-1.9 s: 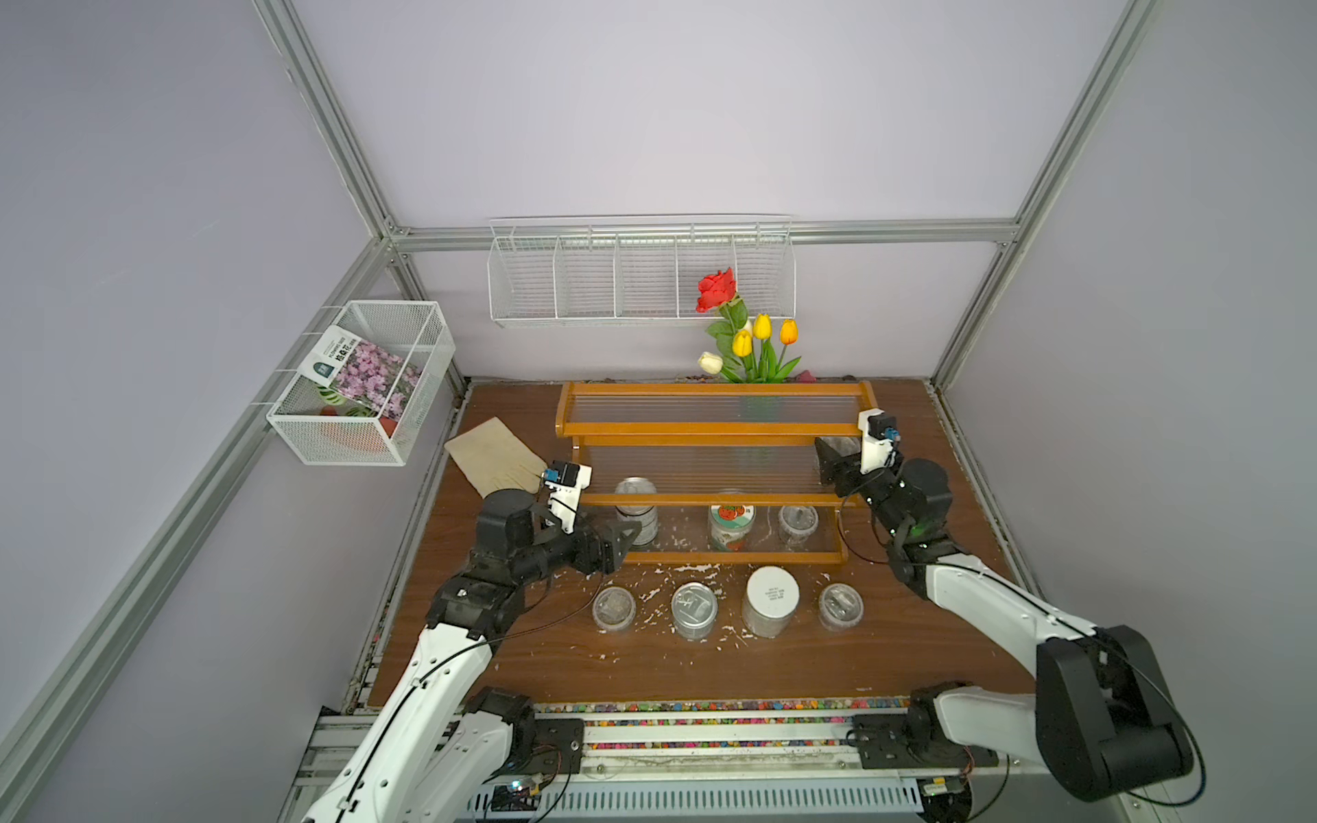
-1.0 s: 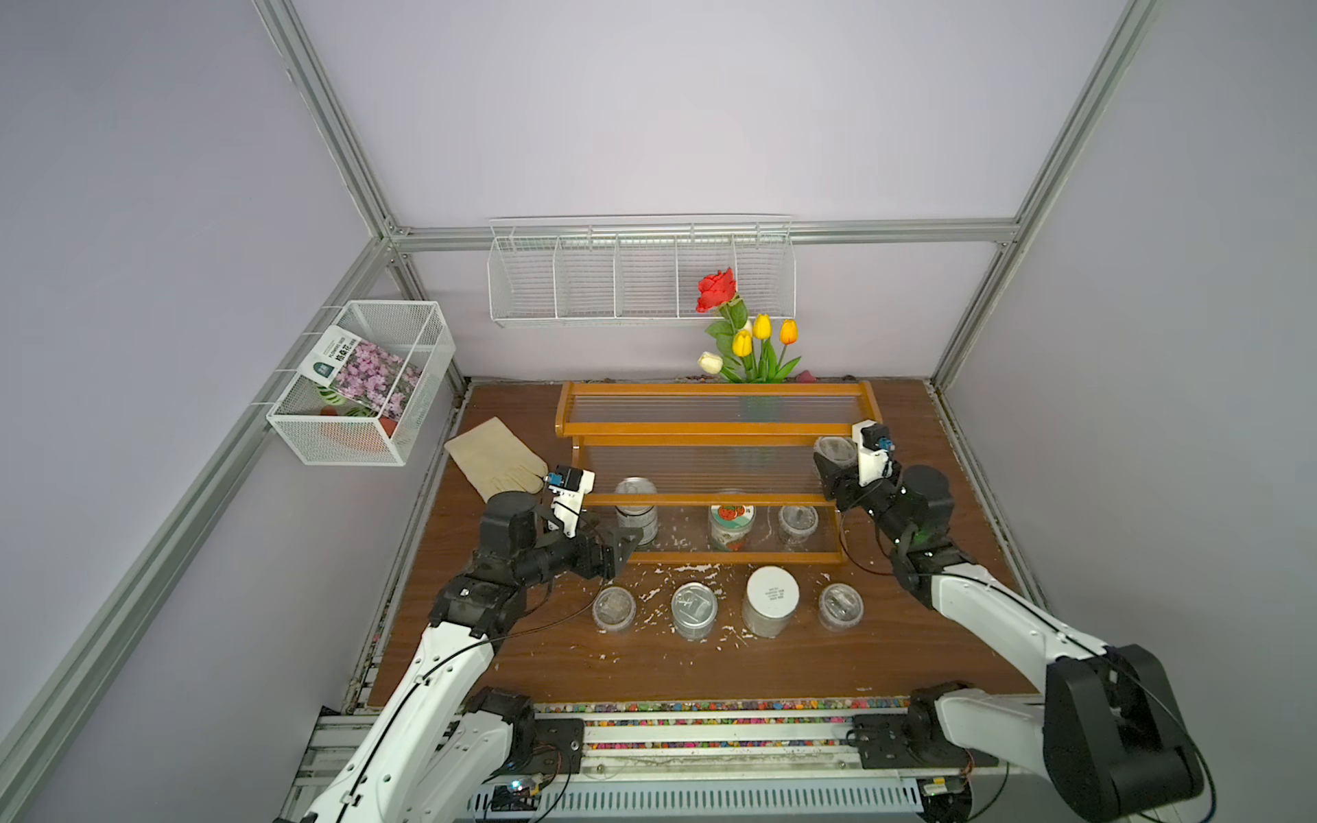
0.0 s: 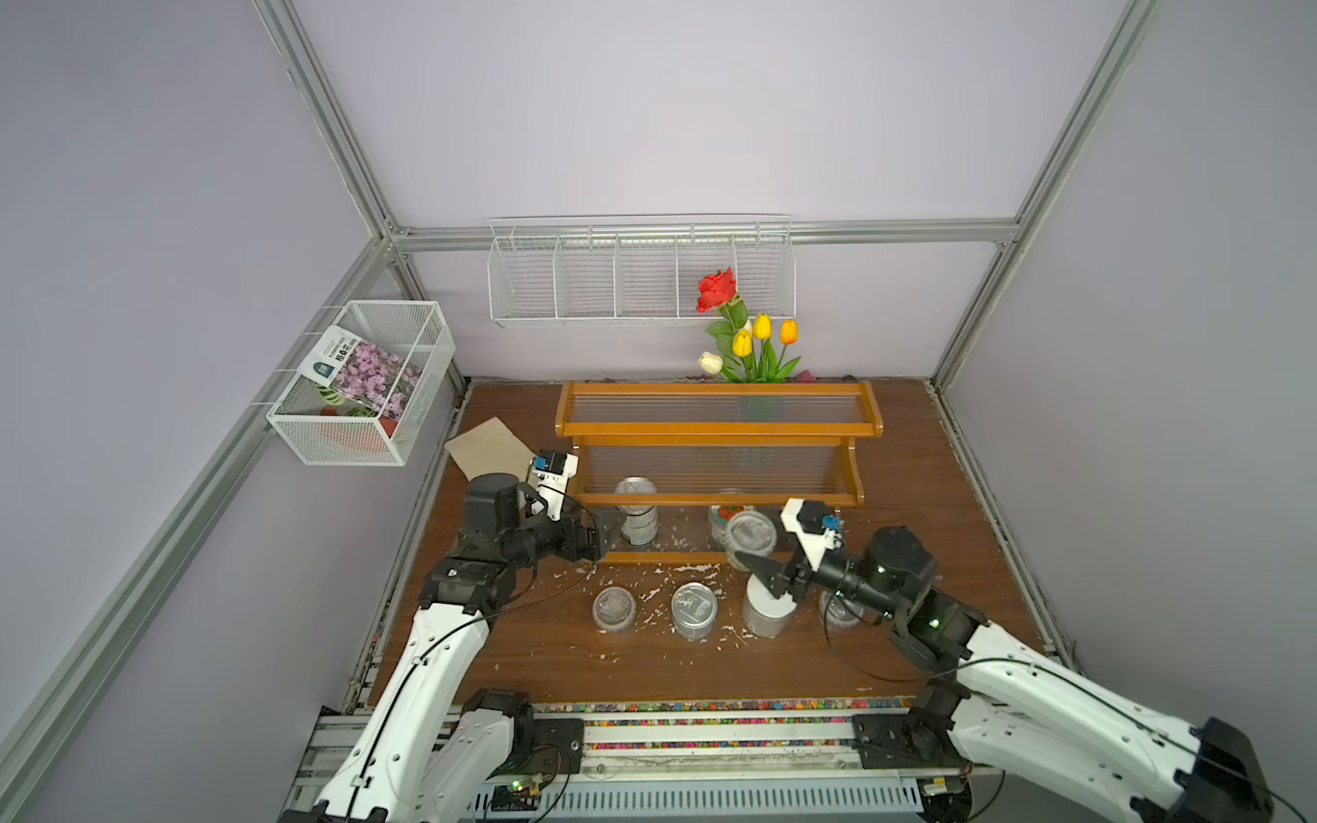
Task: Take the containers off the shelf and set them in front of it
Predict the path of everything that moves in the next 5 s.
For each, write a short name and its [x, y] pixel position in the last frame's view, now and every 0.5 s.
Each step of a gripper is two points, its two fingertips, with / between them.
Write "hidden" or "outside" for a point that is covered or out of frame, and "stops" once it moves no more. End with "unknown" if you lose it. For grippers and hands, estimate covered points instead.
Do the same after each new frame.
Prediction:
small clear plastic tub: [751, 537] [650, 621] [612, 663] stops
robot's left gripper: [581, 504]/[624, 517] [572, 501]/[615, 510] [570, 501]/[614, 512] [578, 520]/[619, 532] [580, 527]/[621, 538] [594, 538]/[636, 550] [607, 537]/[653, 547] [610, 517]/[658, 525] [615, 503]/[658, 511] [619, 505]/[657, 513] [620, 519]/[657, 531]
robot's right gripper: [737, 545]/[756, 522] [639, 638]/[651, 605] [601, 686]/[610, 648] [600, 690]/[610, 652] [599, 695]/[611, 647] [610, 682]/[621, 626] [690, 581]/[719, 545] [747, 531]/[784, 512] [764, 520]/[802, 505] stops

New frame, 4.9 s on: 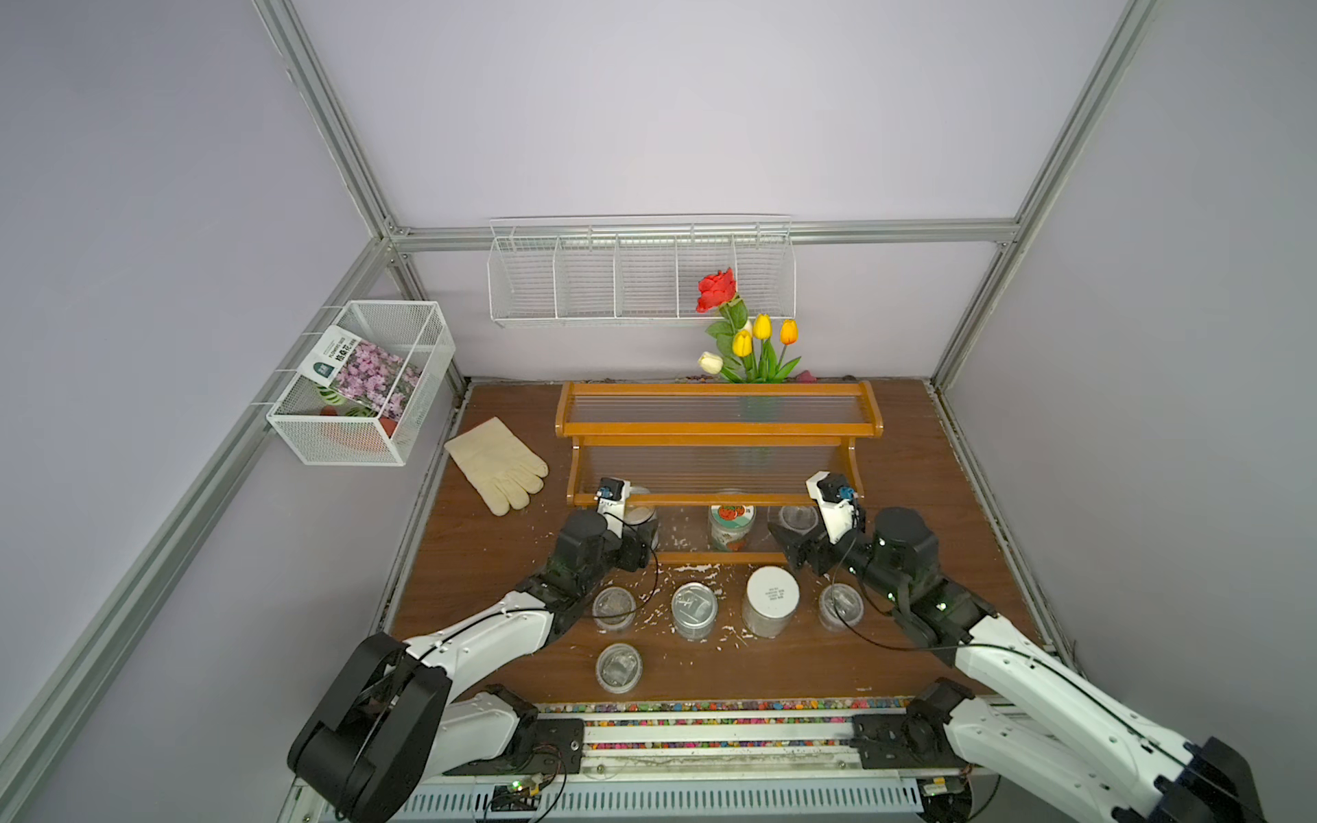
tall silver pull-tab can: [636, 518] [644, 534] [658, 546] [699, 607] [717, 653] [709, 657] [695, 656] stops
robot's left gripper: [619, 513]/[656, 524] [627, 528]/[663, 545] [633, 537]/[668, 560] [684, 585]/[714, 627] [707, 631]/[735, 675] [690, 638]/[718, 678] [681, 629]/[717, 673] [685, 630]/[717, 669] [684, 627]/[721, 670] [683, 618]/[725, 666] [673, 575]/[719, 618]
robot's right gripper: [769, 515]/[807, 504] [770, 516]/[809, 505] [771, 519]/[809, 507] [774, 534]/[811, 519] [780, 543]/[819, 526] [788, 542]/[827, 524] [789, 545]/[828, 526] [788, 546]/[827, 528] [788, 548]/[827, 529] [754, 542]/[789, 533] [716, 524]/[761, 526]

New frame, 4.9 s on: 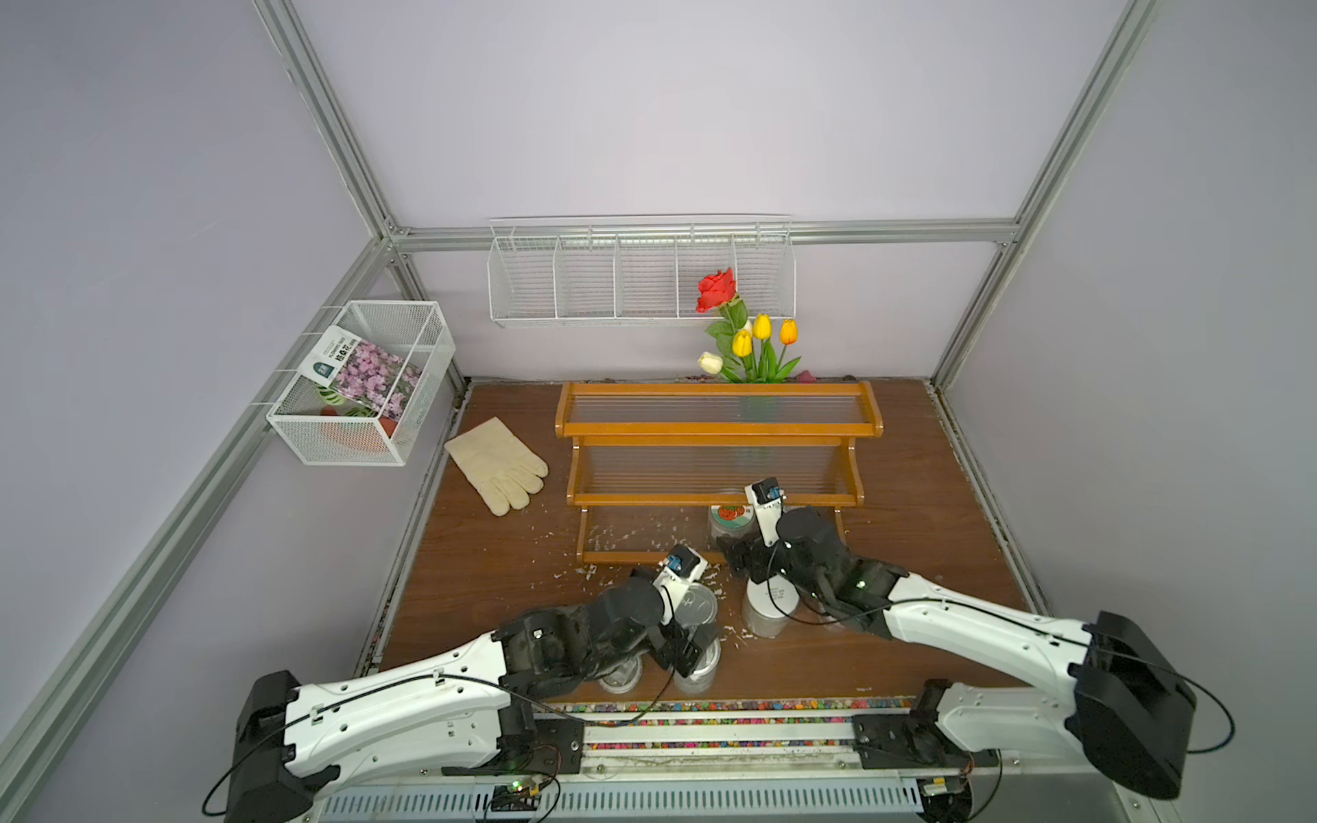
jar with red and green lid label: [731, 518] [731, 518] [731, 518] [723, 522] [716, 530] [719, 525] [724, 523] [726, 531] [726, 541] [741, 594] [763, 651]
small clear plastic tub: [796, 525] [796, 525] [796, 525] [798, 530] [797, 532] [799, 516] [799, 501] stops
robot's left gripper: [677, 583]/[722, 629] [659, 558]/[707, 589] [651, 562]/[700, 588] [651, 562]/[701, 588] [646, 557]/[697, 579] [641, 558]/[692, 579] [633, 565]/[684, 585] [632, 561]/[682, 579] [629, 553]/[679, 570] [612, 541]/[661, 555] [615, 539]/[662, 555]
robot's right gripper: [718, 530]/[762, 530] [714, 519]/[760, 526] [702, 505]/[745, 510] [700, 512]/[740, 514] [690, 521]/[729, 514] [695, 525]/[733, 517] [704, 517]/[741, 510] [704, 534]/[739, 524] [704, 538]/[738, 524] [704, 597]/[733, 561] [752, 681]/[779, 635]

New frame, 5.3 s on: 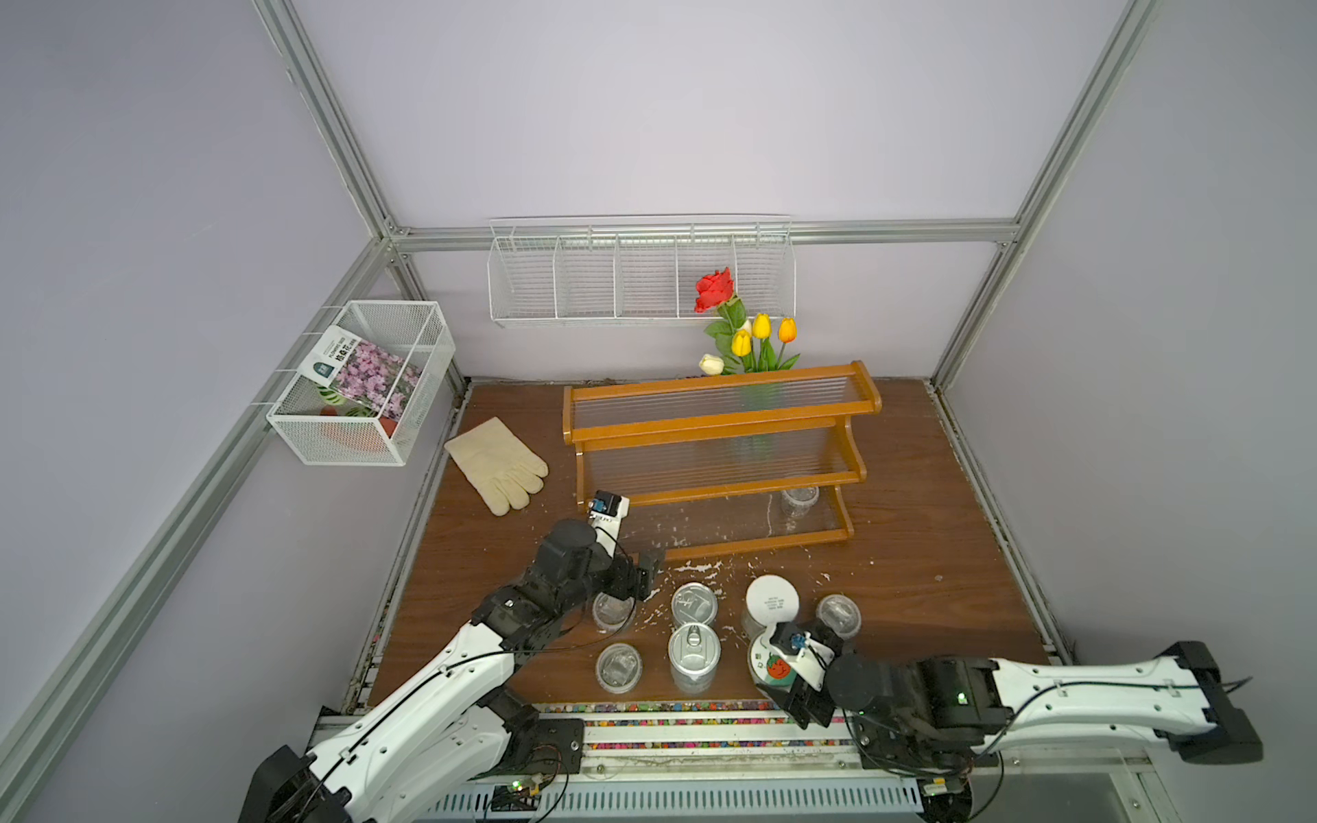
small clear plastic tub: [798, 498] [798, 498] [798, 498] [798, 498] [798, 498] [798, 498] [802, 501] [802, 519] [807, 565] [830, 614] [844, 637]
robot's right gripper: [754, 677]/[787, 640] [753, 665]/[787, 636] [744, 665]/[780, 630] [791, 549]/[837, 550] [787, 492]/[827, 505] [781, 481]/[819, 495] [785, 479]/[812, 489] [790, 497]/[816, 504] [782, 559]/[811, 559] [814, 610]/[850, 611] [822, 629]/[858, 635]

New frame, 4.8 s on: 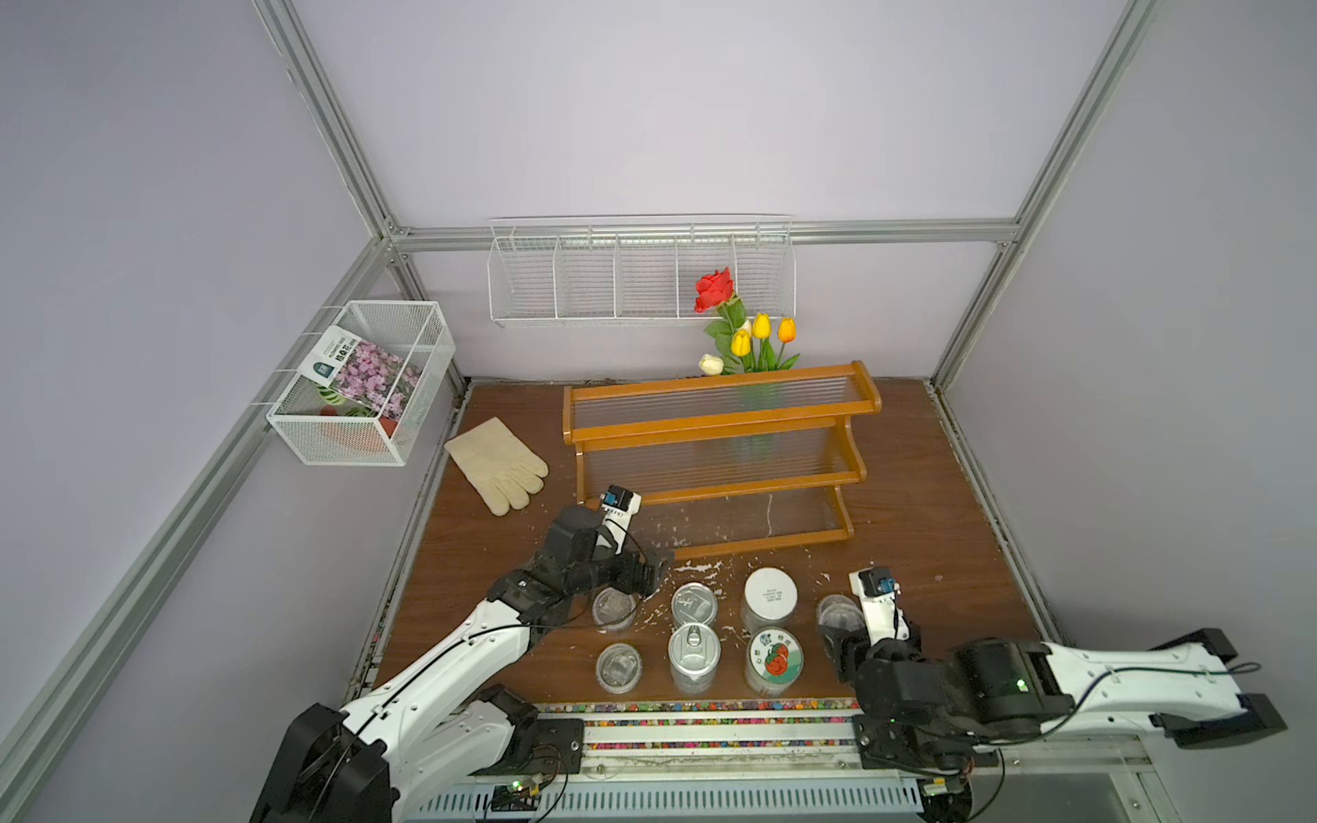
small clear plastic tub: [844, 628] [844, 652] [842, 656] [844, 658] [846, 660] hidden [854, 677] [856, 678] [858, 679] [867, 678] [876, 681]
robot's right gripper: [821, 619]/[857, 623] [824, 645]/[860, 651] [821, 649]/[860, 656] [820, 645]/[869, 654] [823, 634]/[872, 645] [825, 661]/[878, 670] [828, 662]/[882, 672] [825, 667]/[882, 675] [833, 669]/[880, 676] [828, 655]/[870, 661] [820, 643]/[873, 650]

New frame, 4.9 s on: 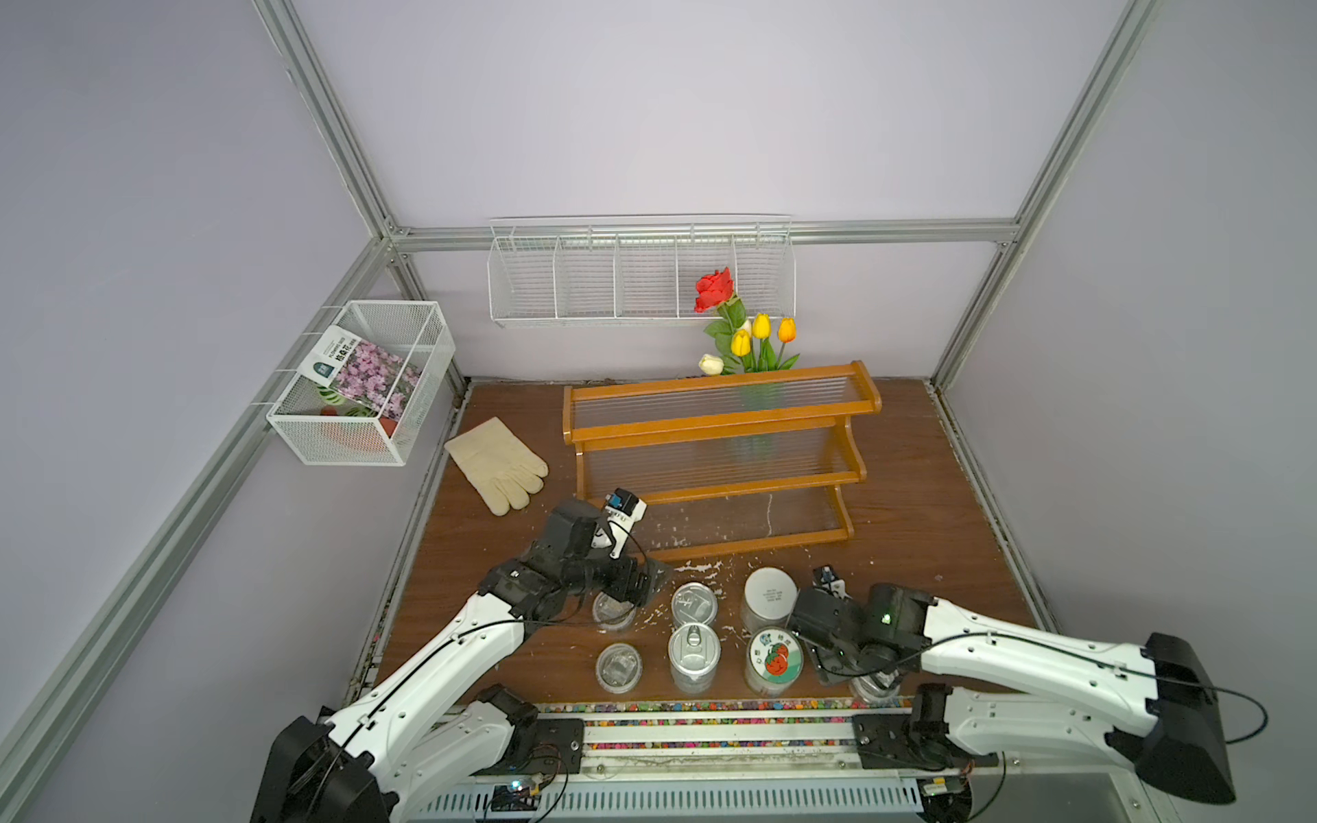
small clear plastic tub: [877, 681] [875, 681] [876, 680] [877, 680] [877, 681] [867, 683] [856, 675] stops
robot's left gripper: [628, 550]/[670, 572] [629, 549]/[671, 571] [626, 553]/[669, 575] [627, 555]/[669, 577] [627, 556]/[669, 578] [628, 557]/[670, 579] [629, 559]/[670, 580] [629, 558]/[670, 580] [626, 558]/[668, 581] [546, 535]/[599, 532] [480, 531]/[533, 511]
robot's right gripper: [819, 648]/[868, 654] [835, 648]/[894, 664] [834, 656]/[895, 674] [834, 653]/[891, 672] [841, 649]/[900, 673] [839, 667]/[890, 689] [834, 662]/[877, 682] [827, 651]/[872, 670] [817, 632]/[874, 654] [865, 538]/[921, 568] [883, 521]/[926, 551]

